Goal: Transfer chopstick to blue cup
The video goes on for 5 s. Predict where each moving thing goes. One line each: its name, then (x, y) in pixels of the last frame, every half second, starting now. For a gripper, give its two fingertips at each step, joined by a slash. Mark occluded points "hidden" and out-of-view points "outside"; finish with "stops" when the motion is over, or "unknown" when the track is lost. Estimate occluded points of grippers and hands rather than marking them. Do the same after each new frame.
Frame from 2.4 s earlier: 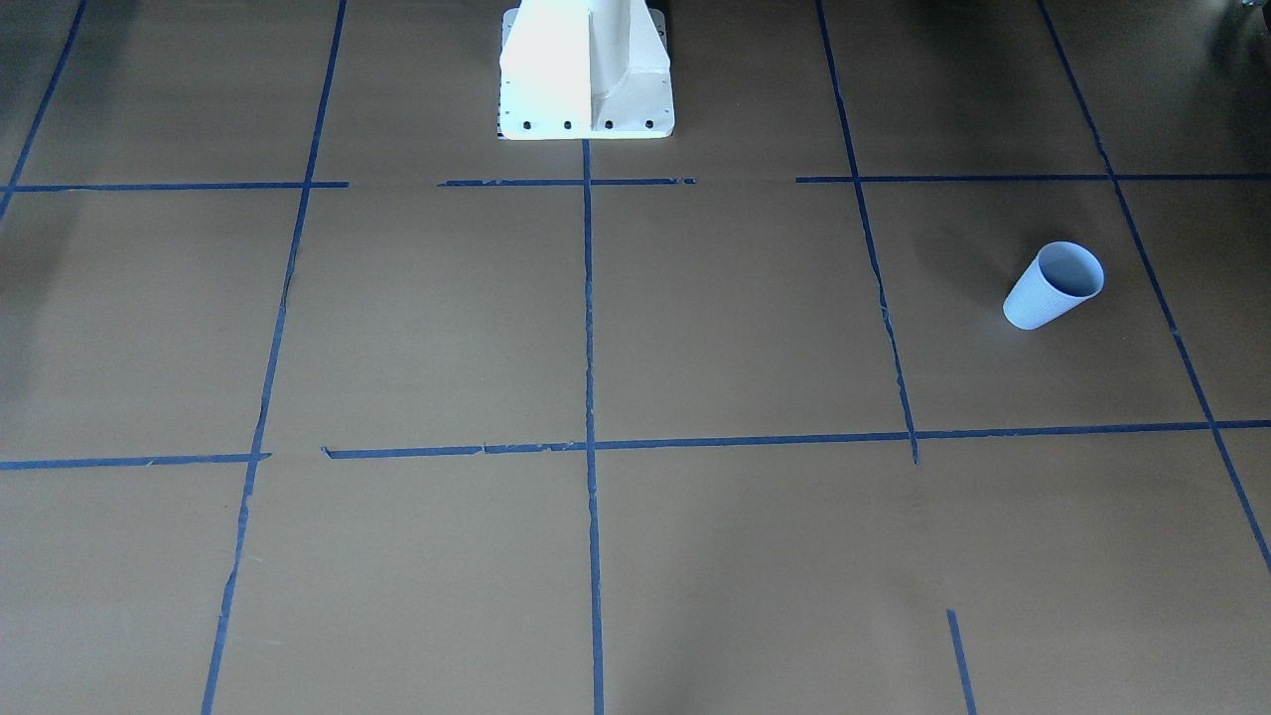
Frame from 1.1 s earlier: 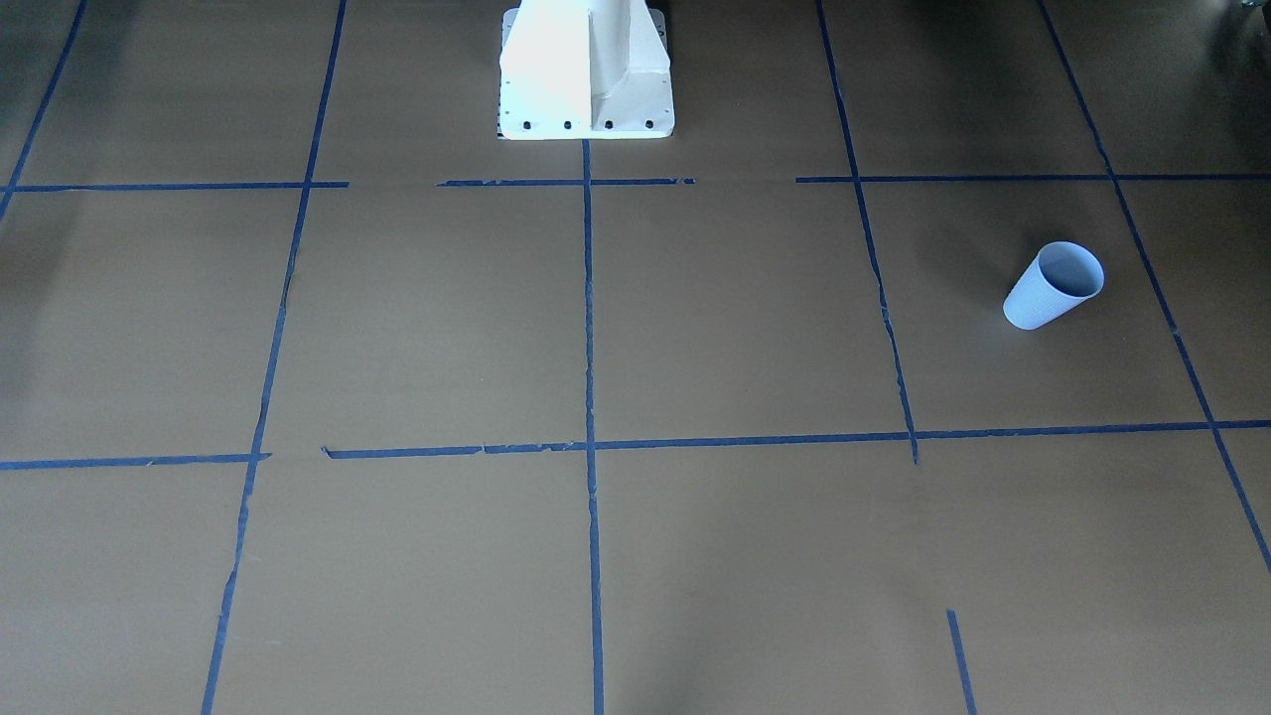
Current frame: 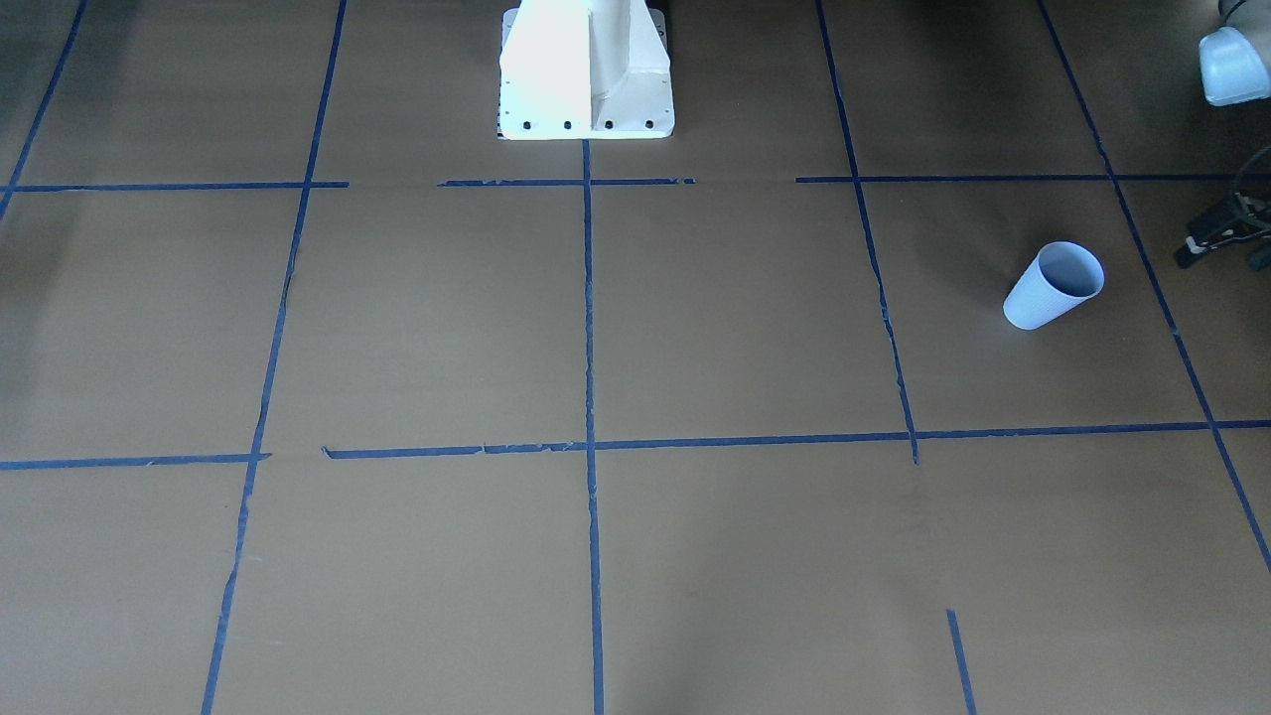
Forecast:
blue cup: (1053, 284) (1053, 284) (1053, 284) (1045, 269) (1016, 251) (844, 236) (692, 246) (602, 276) (587, 291) (583, 298) (586, 302)
robot's left gripper: (1244, 265)/(1178, 262) (1150, 266)/(1088, 263) (1106, 274)/(1047, 271) (1071, 276)/(1059, 276) (1052, 251)/(1049, 251) (916, 223)/(913, 223) (686, 248)/(683, 249) (609, 288)/(606, 288) (609, 292)/(607, 293) (625, 289)/(591, 295) (678, 267)/(609, 274)

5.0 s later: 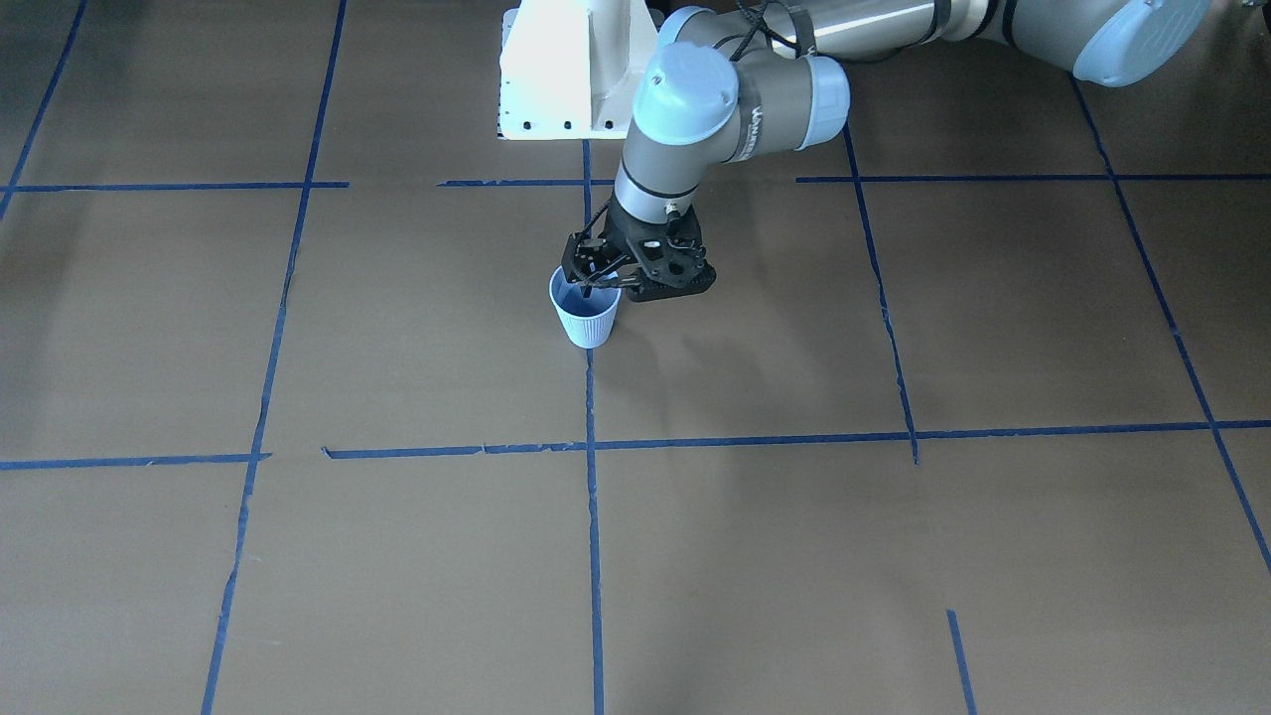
robot's left gripper: (676, 268)/(607, 276) (797, 209)/(719, 208) (957, 222)/(871, 211) (988, 222)/(900, 212) (990, 221)/(903, 212) (989, 220)/(901, 210) (988, 215)/(900, 205) (988, 211)/(899, 201) stops

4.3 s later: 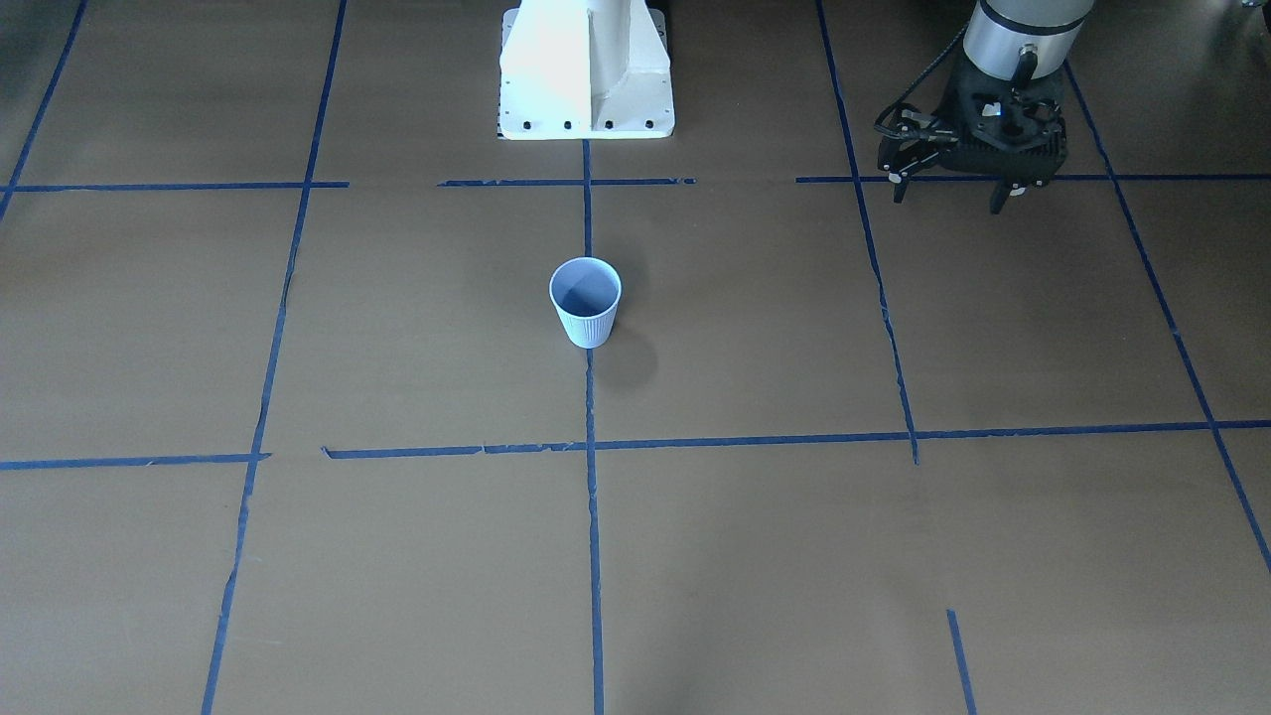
pink chopstick: hidden hidden hidden hidden hidden hidden hidden hidden (121, 302) (418, 217) (502, 222)
robot's left gripper: (987, 208)/(899, 198) (986, 206)/(898, 196) (982, 199)/(894, 189) (982, 195)/(894, 184) (979, 185)/(891, 173) (978, 182)/(891, 170) (986, 175)/(898, 164) (1028, 179)/(939, 171) (1110, 215)/(1014, 206) (1211, 254)/(1110, 241) outside/(1216, 291)
robot's right gripper: outside outside outside outside outside outside outside outside (61, 209)/(50, 209) (413, 133)/(404, 133) (550, 129)/(542, 128)

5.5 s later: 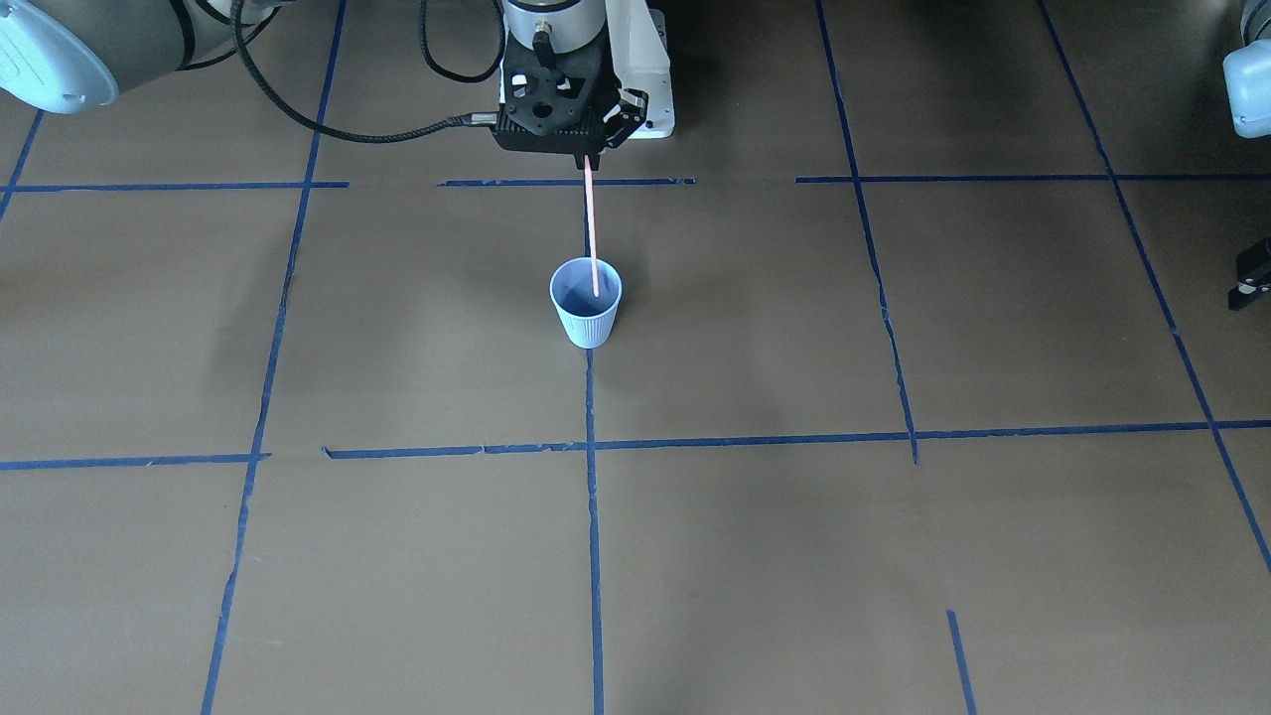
robot's left gripper: outside/(1234, 304) outside/(1237, 304) outside/(1248, 304) outside outside outside stops
robot's right gripper: (587, 169)/(579, 169) (609, 185)/(574, 184) (598, 199)/(512, 198) (379, 259)/(287, 268) (108, 300)/(8, 313) outside outside outside outside outside outside

